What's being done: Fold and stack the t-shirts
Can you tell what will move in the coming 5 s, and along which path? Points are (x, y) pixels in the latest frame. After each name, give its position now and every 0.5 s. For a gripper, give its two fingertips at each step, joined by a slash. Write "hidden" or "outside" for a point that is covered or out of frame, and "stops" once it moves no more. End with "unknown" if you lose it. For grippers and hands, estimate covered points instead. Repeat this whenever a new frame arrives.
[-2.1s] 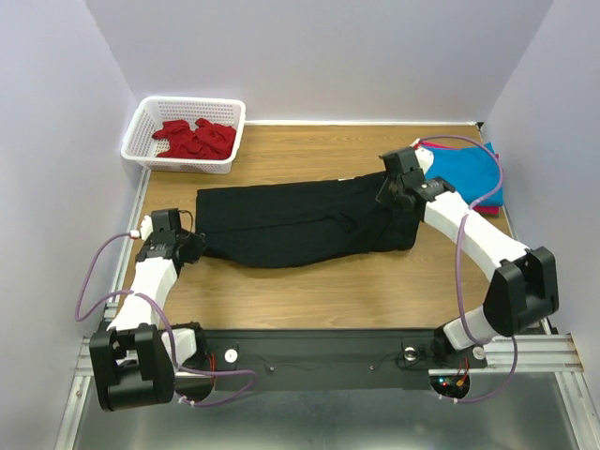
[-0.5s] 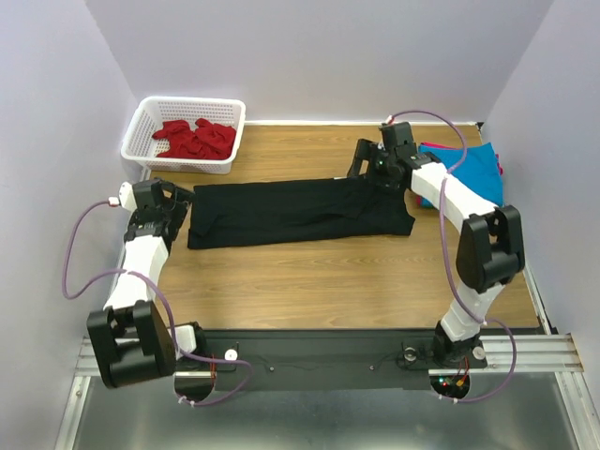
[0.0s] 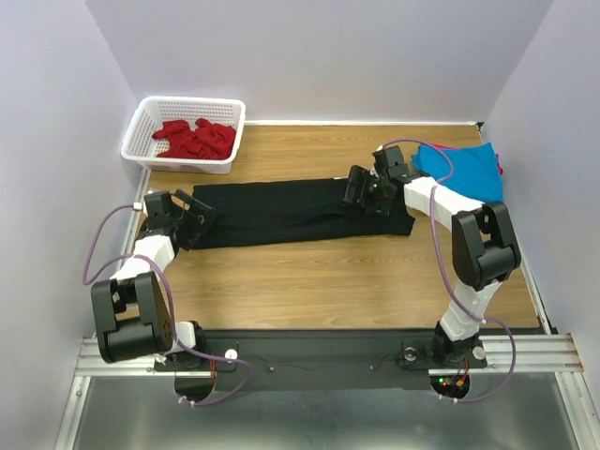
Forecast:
black t-shirt: (302, 212) (300, 211) (300, 211) (300, 211) (295, 206) (293, 206) (295, 205) (300, 202) (307, 224) (308, 217) (311, 216)
robot's left gripper: (198, 233)/(212, 208) (201, 234)/(216, 211) (200, 234)/(215, 211) (216, 228)/(234, 207) (206, 209)/(224, 188) (188, 202)/(207, 180) (220, 201)/(241, 183) (254, 228)/(273, 213) (296, 285)/(312, 267) (326, 284)/(343, 266) (342, 278)/(366, 266)
robot's right gripper: (338, 203)/(362, 213) (322, 193)/(346, 201) (306, 172)/(328, 180) (326, 181)/(351, 187) (340, 215)/(366, 222) (347, 211)/(373, 218) (348, 207)/(375, 213) (336, 180)/(362, 181) (312, 156)/(334, 152) (303, 147)/(323, 143) (302, 143)/(323, 140)

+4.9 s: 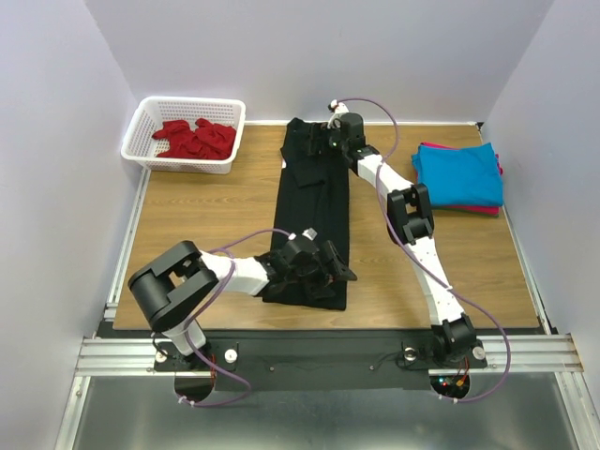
black t-shirt: (311, 216) (311, 216) (311, 216) (311, 216) (311, 216) (311, 216) (312, 215) (313, 206) (315, 191) (316, 179) (316, 177)
robot's left gripper: (337, 290)/(357, 275) (303, 256)/(331, 246) (249, 288)/(274, 272) (270, 290)/(285, 281) (266, 301)/(275, 295) (269, 298)/(269, 298) (274, 299)/(274, 299) (276, 289)/(276, 289) (285, 237)/(285, 237) (289, 190)/(289, 190) (290, 184)/(290, 184)
robot's right gripper: (302, 143)/(322, 140) (310, 113)/(332, 109) (346, 245)/(370, 250) (338, 275)/(362, 280) (333, 284)/(357, 289) (334, 297)/(357, 302) (338, 303)/(343, 305) (341, 284)/(342, 284) (338, 236)/(339, 236) (345, 195)/(346, 195) (343, 186)/(343, 186)

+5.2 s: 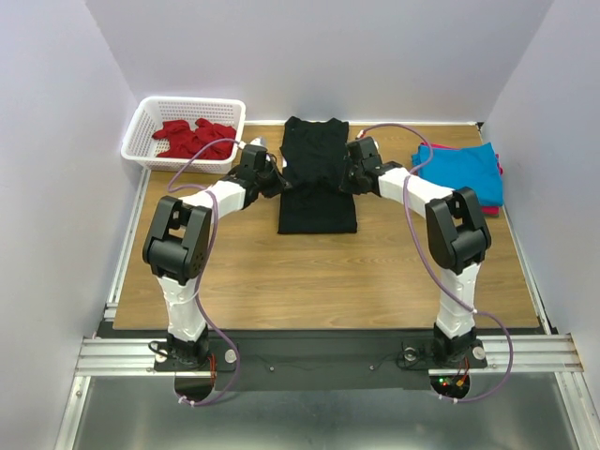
black t-shirt: (316, 176) (316, 176) (316, 176) (316, 176) (320, 182) (324, 227) (323, 216) (322, 210) (321, 206) stops
robot's left gripper: (291, 184)/(291, 184) (275, 190)/(297, 178) (270, 231)/(290, 219) (281, 226)/(291, 220) (288, 230)/(288, 230) (302, 269)/(302, 269) (298, 243)/(298, 243) (288, 208)/(288, 208) (281, 189)/(281, 189) (272, 189)/(293, 178) (265, 188)/(288, 176)
robot's right gripper: (342, 187)/(345, 188) (331, 186)/(358, 191) (343, 227)/(365, 233) (343, 225)/(355, 229) (349, 236)/(352, 237) (371, 264)/(374, 265) (373, 225)/(375, 226) (366, 197)/(369, 197) (353, 179)/(355, 180) (339, 175)/(361, 183) (344, 189)/(368, 195)

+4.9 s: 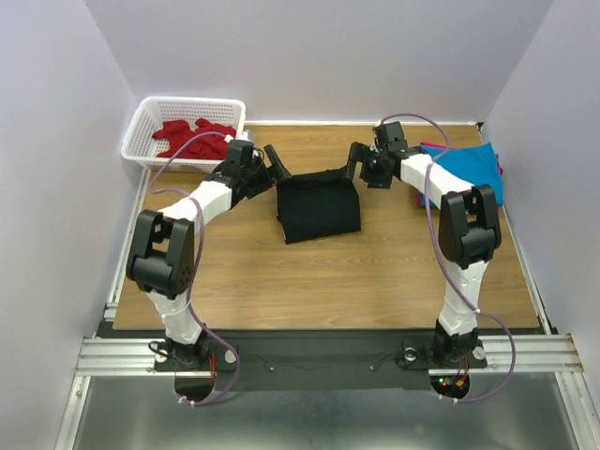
black t-shirt: (319, 206) (319, 206) (317, 201) (316, 199) (315, 198) (315, 195) (315, 195) (331, 192) (382, 180) (409, 164) (439, 157)
robot's left gripper: (267, 186)/(290, 174) (280, 183)/(302, 173) (287, 180)/(308, 168) (282, 181)/(302, 169) (261, 182)/(283, 172) (242, 235)/(265, 224) (240, 247)/(262, 235) (235, 250)/(258, 236) (230, 246)/(254, 232) stops
robot's right gripper: (341, 179)/(366, 186) (335, 178)/(357, 184) (317, 171)/(336, 178) (318, 169)/(336, 178) (335, 158)/(358, 162) (333, 192)/(354, 191) (329, 197)/(339, 196) (348, 196)/(352, 195) (397, 165)/(402, 164) (427, 151)/(432, 150) (461, 139)/(467, 138)

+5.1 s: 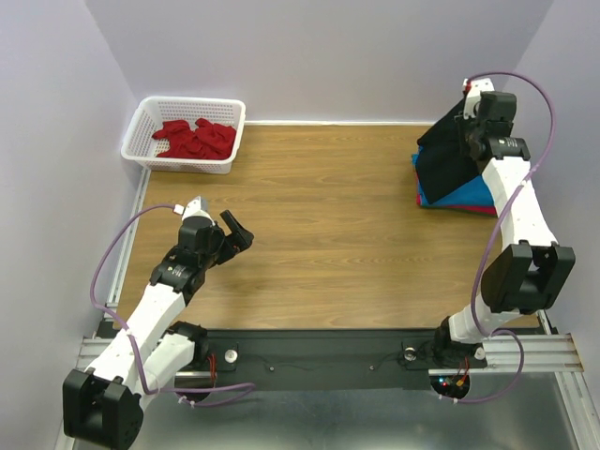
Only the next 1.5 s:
black t-shirt: (448, 157) (454, 167) (460, 176) (460, 176)
robot's right gripper: (469, 141)/(474, 140) (482, 160)/(487, 160) (475, 150)/(510, 151) (450, 153)/(478, 167)

